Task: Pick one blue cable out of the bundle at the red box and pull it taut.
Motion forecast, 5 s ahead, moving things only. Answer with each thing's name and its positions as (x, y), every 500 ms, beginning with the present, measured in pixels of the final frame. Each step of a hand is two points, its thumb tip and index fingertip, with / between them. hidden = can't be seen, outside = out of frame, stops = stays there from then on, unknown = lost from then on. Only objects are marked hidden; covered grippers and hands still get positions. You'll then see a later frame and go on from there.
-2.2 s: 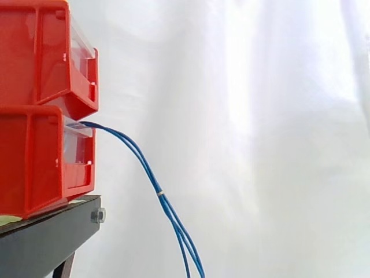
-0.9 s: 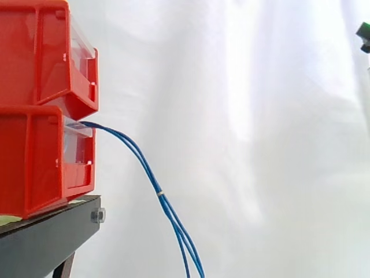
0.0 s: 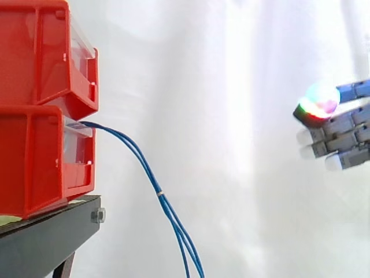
blue cable: (154, 181) (154, 181) (154, 181) (154, 181) (154, 181) (154, 181) (155, 181) (157, 181) (157, 180) (154, 178) (160, 176)
blue cable: (151, 178) (151, 178) (151, 178) (151, 178) (151, 178) (151, 178) (152, 179) (154, 179) (155, 178) (151, 176) (158, 175)
five-fingered robot hand: (369, 49)/(312, 99) (339, 85)/(279, 135) (308, 122)/(246, 171) (272, 160)/(208, 210) (249, 189)/(185, 238) (211, 198)/(157, 246) (194, 199)/(149, 237) (184, 199)/(146, 223) (174, 199)/(143, 209) (170, 201)/(137, 198) (179, 204)/(146, 204)

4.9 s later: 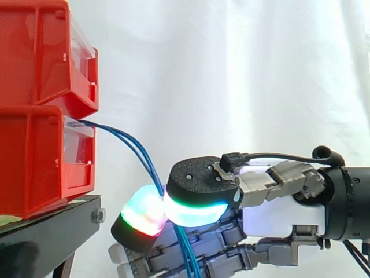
blue cable: (157, 177) (180, 171) (186, 171) (192, 171) (203, 169) (203, 169) (209, 166) (217, 168) (217, 170) (212, 170) (212, 168)
blue cable: (156, 178) (176, 167) (182, 168) (188, 168) (197, 164) (198, 164) (205, 163) (211, 164) (210, 166) (207, 167) (207, 164)
blue cable: (154, 178) (175, 166) (180, 166) (185, 167) (195, 162) (196, 163) (202, 161) (208, 162) (207, 165) (203, 165) (203, 162)
five-fingered robot hand: (176, 211)/(143, 210) (192, 172)/(158, 178) (202, 170)/(168, 182) (212, 169)/(177, 186) (209, 166)/(188, 182) (210, 167)/(190, 182) (212, 144)/(193, 178) (205, 146)/(195, 176) (205, 152)/(194, 178) (208, 155)/(193, 179) (212, 151)/(191, 176)

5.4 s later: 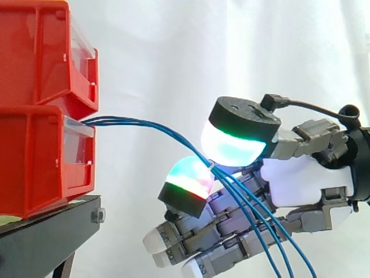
blue cable: (212, 166) (214, 165) (211, 166) (208, 168) (208, 169) (208, 170) (209, 170) (210, 168) (216, 168) (219, 170) (221, 173)
blue cable: (207, 162) (208, 161) (205, 161) (202, 163) (202, 165) (203, 166) (202, 165) (199, 162) stops
blue cable: (203, 160) (204, 159) (202, 159) (199, 161) (199, 162) (199, 163) (198, 164) (192, 163) (177, 160) (174, 160) (174, 162)
five-fingered robot hand: (214, 149)/(190, 174) (208, 150)/(190, 172) (214, 165)/(191, 174) (214, 156)/(189, 178) (212, 155)/(189, 178) (209, 156)/(190, 178) (209, 159)/(190, 178) (221, 166)/(192, 180) (213, 159)/(193, 178) (212, 154)/(194, 179) (214, 150)/(196, 181)

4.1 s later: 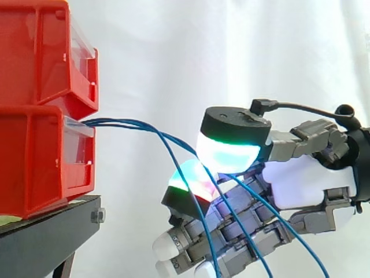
blue cable: (218, 168) (220, 171) (220, 173) (214, 171) (210, 170) (216, 172) (220, 174) (221, 178) (222, 179) (225, 179) (228, 180)
blue cable: (201, 161) (200, 161) (199, 160) (197, 159) (197, 158) stops
blue cable: (174, 159) (174, 161) (173, 162) (167, 162) (163, 163) (163, 163) stops
five-fingered robot hand: (210, 157)/(193, 178) (212, 153)/(195, 179) (215, 153)/(196, 181) (218, 167)/(197, 184) (222, 178)/(198, 186) (217, 172)/(199, 187) (210, 156)/(200, 187) (209, 156)/(202, 190) (209, 162)/(203, 191) stops

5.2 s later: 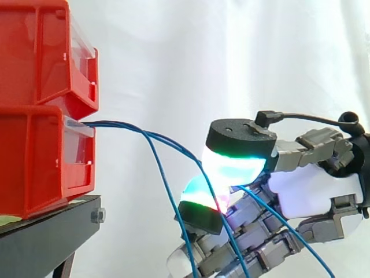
blue cable: (220, 174) (223, 174) (223, 177) (230, 180) (235, 178) (234, 162) (234, 168) (233, 183) (233, 198) stops
blue cable: (195, 159) (198, 159) (197, 159) (193, 160) (192, 160) (195, 156) (158, 167) (158, 168) (157, 169) (155, 170) (153, 171)
blue cable: (160, 165) (161, 164) (162, 166) (161, 166) (160, 166) (164, 165) (155, 169) (155, 169) (155, 169) (153, 170) (151, 171)
five-fingered robot hand: (216, 170)/(205, 191) (228, 181)/(208, 191) (212, 160)/(209, 193) (211, 161)/(209, 192) (212, 160)/(210, 189) (218, 148)/(216, 175) (235, 166)/(234, 182) (243, 186)/(242, 201) (250, 206)/(250, 219) (251, 210)/(251, 222) (249, 205)/(247, 218)

